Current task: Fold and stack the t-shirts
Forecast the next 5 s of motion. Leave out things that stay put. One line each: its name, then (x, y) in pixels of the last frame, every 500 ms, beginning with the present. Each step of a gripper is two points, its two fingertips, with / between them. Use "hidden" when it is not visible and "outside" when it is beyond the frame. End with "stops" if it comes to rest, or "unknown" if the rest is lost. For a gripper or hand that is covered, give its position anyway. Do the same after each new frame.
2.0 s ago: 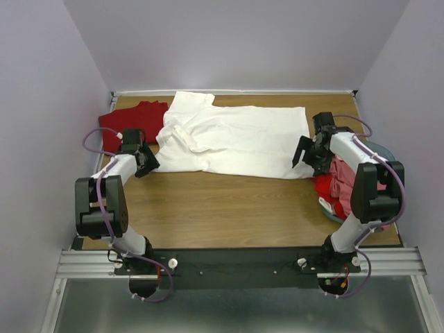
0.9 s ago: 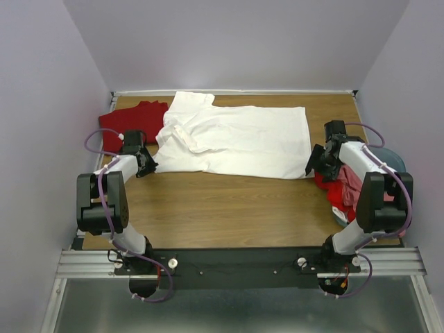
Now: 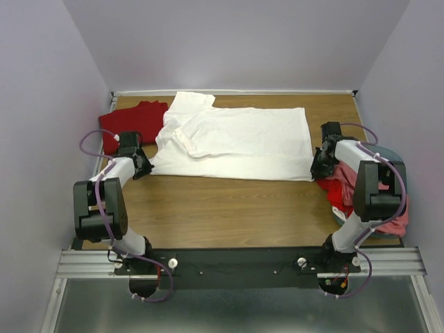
white t-shirt: (232, 141) (232, 146) (230, 154) (228, 157) stops
robot's left gripper: (148, 171)/(148, 171) (146, 175)/(146, 175) (144, 185)/(144, 185) (130, 181)/(149, 168) (181, 174)/(197, 168) (187, 176)/(199, 171) (190, 178)/(197, 175) (201, 162)/(202, 161) (200, 154)/(215, 150) (195, 155)/(212, 150) (192, 165)/(209, 161)
robot's right gripper: (314, 178)/(314, 178) (318, 182)/(318, 182) (318, 186)/(322, 188) (307, 165)/(322, 171) (291, 160)/(306, 167) (290, 160)/(305, 166) (289, 159)/(305, 166) (289, 161)/(305, 167) (289, 161)/(305, 167) (281, 152)/(296, 158) (279, 166)/(294, 172)

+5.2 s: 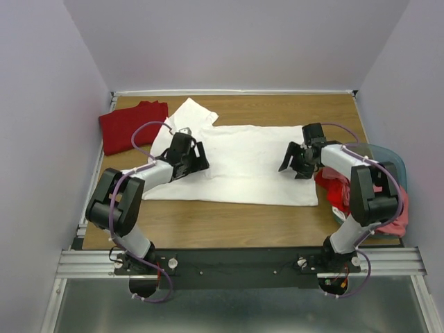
white t-shirt: (228, 160) (230, 173) (230, 173) (230, 173) (230, 173) (230, 173) (230, 173) (230, 173) (230, 172) (230, 171) (230, 176)
robot's left gripper: (191, 169)/(208, 164) (187, 180)/(204, 175) (194, 125)/(213, 121) (202, 110)/(220, 108) (200, 113)/(215, 110) (196, 118)/(211, 114) (196, 116)/(207, 114) (199, 116)/(201, 116) (198, 115)/(198, 115) (191, 112)/(191, 112) (186, 119)/(186, 119)
robot's right gripper: (280, 171)/(295, 178) (285, 185)/(300, 194) (297, 147)/(312, 155) (303, 139)/(318, 146) (304, 140)/(317, 147) (306, 140)/(315, 145) (304, 140)/(312, 144) (303, 139)/(310, 143) (306, 142)/(306, 142) (309, 139)/(309, 139) (307, 156)/(307, 156)

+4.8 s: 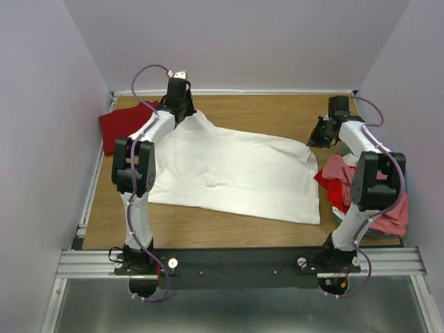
white t-shirt: (230, 171) (231, 181) (232, 186) stops
robot's left gripper: (190, 109)/(190, 109) (180, 134)/(180, 134) (174, 154)/(174, 154) (161, 165)/(169, 162) (165, 149)/(178, 146) (172, 154)/(184, 152) (184, 160)/(195, 159) (190, 165)/(195, 165) (189, 162)/(196, 161) (189, 162)/(194, 162) (190, 164)/(197, 164)
robot's right gripper: (308, 145)/(308, 145) (309, 163)/(309, 163) (313, 174)/(313, 174) (312, 180)/(323, 186) (307, 177)/(319, 183) (304, 180)/(315, 186) (300, 180)/(310, 186) (299, 179)/(309, 185) (297, 179)/(307, 184) (295, 180)/(304, 185) (294, 180)/(304, 185)

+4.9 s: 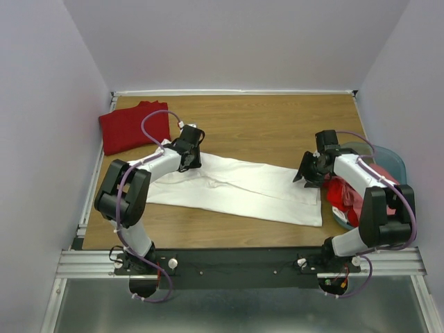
robot's left gripper: (190, 164)/(197, 164) (193, 164)/(193, 164) (195, 171)/(195, 171) (192, 184)/(198, 183) (186, 162)/(201, 159) (179, 181)/(194, 178) (176, 191)/(191, 187) (181, 172)/(196, 168) (181, 181)/(195, 179) (177, 177)/(192, 173) (173, 166)/(186, 161)
robot's right gripper: (294, 180)/(304, 185) (294, 181)/(303, 186) (289, 184)/(299, 188) (285, 185)/(295, 189) (283, 183)/(293, 187) (283, 182)/(293, 186) (283, 183)/(293, 187) (282, 183)/(293, 187) (282, 183)/(292, 187) (283, 182)/(293, 186) (288, 174)/(300, 179)

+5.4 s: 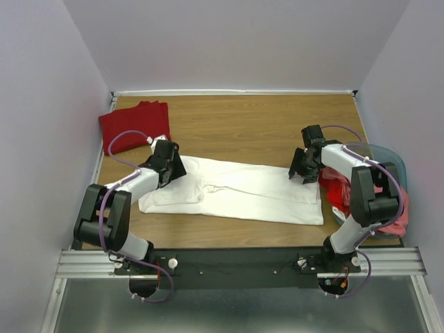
white t-shirt: (231, 189) (231, 190) (231, 191) (231, 191) (231, 191) (230, 191) (231, 191) (231, 191) (233, 188) (240, 185) (246, 182)
robot's left gripper: (168, 176)/(181, 171) (153, 151)/(168, 144) (151, 153)/(162, 148) (155, 160)/(162, 157) (156, 159)/(161, 157) (154, 162)/(154, 162) (147, 162)/(154, 159) (157, 156)/(172, 151) (175, 174)/(189, 170) (192, 155)/(205, 153) (211, 139)/(224, 138)
robot's right gripper: (291, 177)/(303, 182) (291, 177)/(304, 181) (291, 175)/(304, 180) (291, 175)/(304, 180) (291, 179)/(305, 183) (292, 179)/(305, 184) (292, 178)/(305, 182) (291, 171)/(305, 176) (284, 180)/(297, 186) (283, 185)/(296, 192) (281, 192)/(294, 199)

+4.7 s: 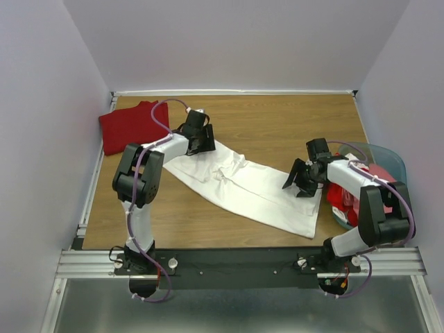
white t-shirt: (243, 185) (248, 180) (243, 176) (243, 176) (245, 174) (241, 167) (238, 165) stops
robot's left gripper: (200, 150)/(214, 148) (212, 133)/(225, 132) (208, 116)/(221, 114) (201, 148)/(214, 146) (209, 133)/(222, 131) (212, 122)/(224, 120) (210, 114)/(224, 112) (201, 144)/(217, 145) (200, 199)/(217, 200) (205, 212)/(222, 214) (216, 224)/(229, 226)
robot's right gripper: (284, 188)/(296, 195) (277, 195)/(291, 203) (271, 192)/(285, 198) (267, 201)/(282, 205) (255, 204)/(269, 208) (241, 200)/(254, 204) (233, 188)/(246, 192) (261, 206)/(278, 209) (270, 215)/(286, 217) (276, 217)/(279, 218) (278, 219)/(278, 219)

